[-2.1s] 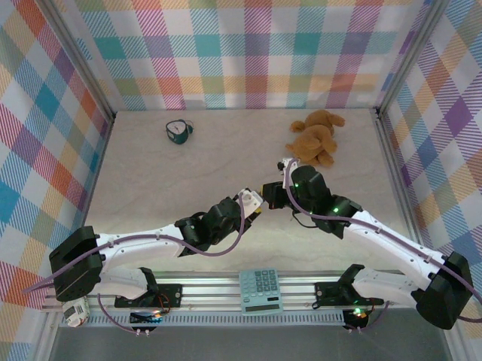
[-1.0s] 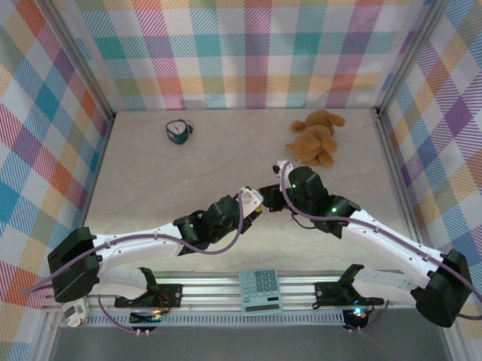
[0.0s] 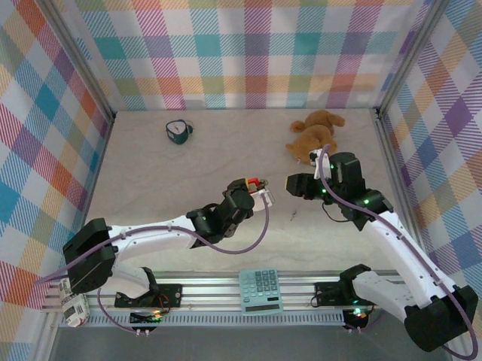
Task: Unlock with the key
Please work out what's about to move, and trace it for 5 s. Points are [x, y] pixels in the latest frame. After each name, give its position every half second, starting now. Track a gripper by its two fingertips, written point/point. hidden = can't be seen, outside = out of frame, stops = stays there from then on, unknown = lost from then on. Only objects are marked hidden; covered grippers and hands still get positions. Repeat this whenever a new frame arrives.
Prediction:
red padlock: [250, 183] [257, 196] [260, 200] stops
silver key: [261, 183] [270, 199] [273, 203] stops
robot's left gripper: [246, 182]/[251, 190] [254, 191]/[255, 198] [259, 196]/[258, 202] [259, 196]/[258, 202] [260, 197]/[259, 203] [261, 197]/[260, 203] stops
robot's right gripper: [286, 182]/[295, 182] [277, 184]/[286, 184] [272, 195]/[280, 194] [274, 201]/[281, 200] [274, 202]/[282, 201] [274, 202]/[282, 201] [276, 199]/[284, 198] [279, 203]/[284, 202] [277, 202]/[281, 202] [276, 202]/[278, 202] [276, 202]/[282, 201]

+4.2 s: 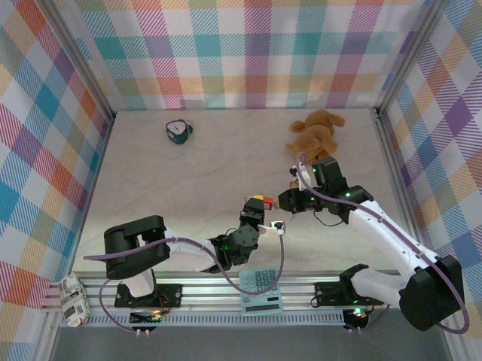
red padlock: [262, 202] [263, 202] [263, 201] [264, 200] [264, 200] [265, 201] [266, 201] [266, 201] [268, 201] [273, 199] [279, 198]
silver key: [275, 205] [275, 204] [276, 204] [276, 203] [277, 203] [278, 204] [278, 204] [279, 205] [281, 205] [286, 203] [292, 202]
robot's left gripper: [261, 198]/[261, 204] [261, 197]/[261, 203] [262, 195]/[262, 201] [262, 195]/[262, 201] [262, 195]/[262, 200] [263, 194]/[264, 200] [265, 197]/[266, 203] [266, 197]/[266, 203] [267, 198]/[267, 204] [271, 195]/[271, 200] [277, 193]/[277, 198]
robot's right gripper: [276, 202]/[279, 202] [276, 202]/[278, 201] [277, 201]/[284, 200] [277, 202]/[282, 201] [277, 201]/[279, 201] [277, 201]/[282, 200] [281, 199]/[289, 199] [282, 199]/[291, 199] [284, 198]/[293, 199] [287, 190]/[296, 201] [286, 190]/[290, 202]

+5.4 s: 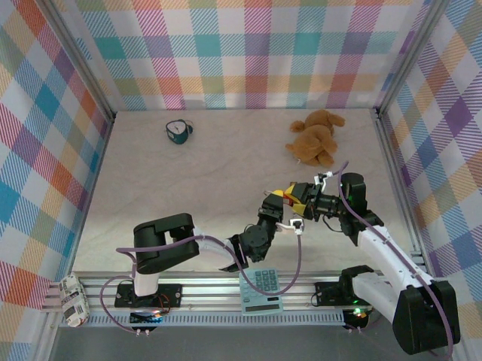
robot's left gripper: [280, 192]/[280, 197] [281, 190]/[281, 195] [273, 190]/[274, 201] [244, 176]/[253, 193] [242, 179]/[248, 200] [252, 186]/[254, 206] [271, 192]/[272, 206] [274, 198]/[274, 198] [269, 196]/[269, 196] [258, 188]/[261, 203] [277, 185]/[280, 208]
robot's right gripper: [286, 193]/[288, 202] [286, 191]/[288, 198] [287, 189]/[289, 195] [289, 185]/[292, 191] [292, 192]/[295, 196] stops

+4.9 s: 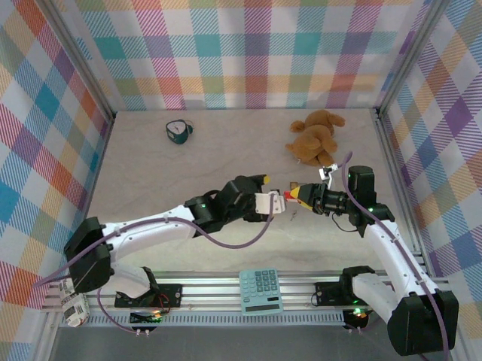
red padlock: [286, 196] [285, 196] [284, 195] [283, 194] [281, 190] [279, 186] [284, 184] [283, 184] [276, 188] [249, 200] [235, 192]
robot's left gripper: [268, 182]/[272, 206] [288, 189]/[290, 204] [288, 197]/[289, 203] [275, 191]/[276, 196] [269, 178]/[270, 182] [279, 183]/[279, 186] [284, 181]/[285, 184] [284, 179]/[285, 182] [251, 178]/[262, 196] [210, 172]/[232, 189] [199, 173]/[221, 187]
robot's right gripper: [293, 194]/[296, 198] [292, 198]/[296, 201] [292, 198]/[296, 201] [300, 188]/[310, 198] [301, 181]/[308, 195] [296, 179]/[303, 190] [288, 178]/[293, 187] [289, 179]/[290, 182] [288, 179]/[291, 182] [250, 202]/[253, 204] [235, 188]/[238, 190]

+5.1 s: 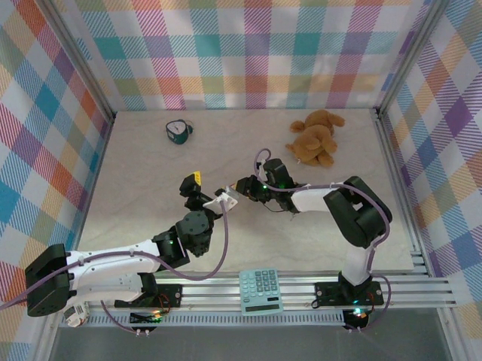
red padlock: [233, 190] [233, 190] [234, 189] [233, 190] [228, 191] [220, 181] [222, 172] stops
silver key: hidden hidden [246, 186] [246, 185] hidden hidden hidden [236, 162] stops
robot's left gripper: [198, 173]/[221, 187] [201, 174]/[222, 189] [202, 175]/[223, 190] [192, 172]/[217, 185] [154, 185]/[184, 187] [156, 188]/[184, 189] [154, 190]/[183, 191] [188, 191]/[214, 196] [207, 183]/[233, 191] [217, 184]/[242, 193] [217, 184]/[242, 193]
robot's right gripper: [235, 187]/[238, 189] [237, 184]/[240, 186] [236, 181]/[243, 187] [246, 180]/[258, 186] [233, 194]/[242, 194] [225, 180]/[233, 179] [233, 170]/[248, 168] [293, 201]/[307, 201] [290, 205]/[297, 205] [289, 207]/[297, 207] [290, 180]/[303, 180]

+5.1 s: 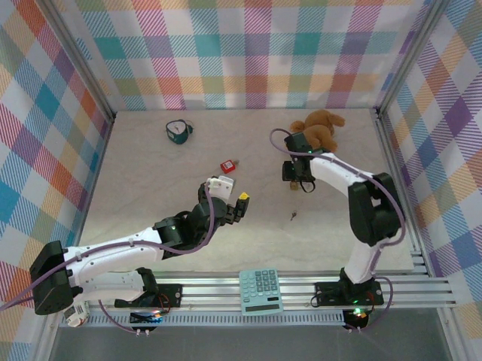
brass padlock: [294, 184] [294, 184] [263, 199] [229, 214] stops
robot's left gripper: [217, 184]/[242, 193] [212, 181]/[237, 190] [207, 183]/[232, 192] [185, 182]/[212, 189] [180, 182]/[209, 188] [173, 181]/[203, 185] [177, 181]/[207, 185] [201, 181]/[229, 189] [207, 180]/[234, 188] stops
robot's right gripper: [288, 175]/[301, 176] [290, 183]/[297, 183] [258, 198]/[264, 197] [235, 207]/[244, 202] [244, 217]/[255, 212] [240, 207]/[250, 202] [248, 199]/[258, 194] [296, 207]/[302, 207] [293, 212]/[298, 212] [295, 212]/[296, 212] [293, 208]/[298, 208]

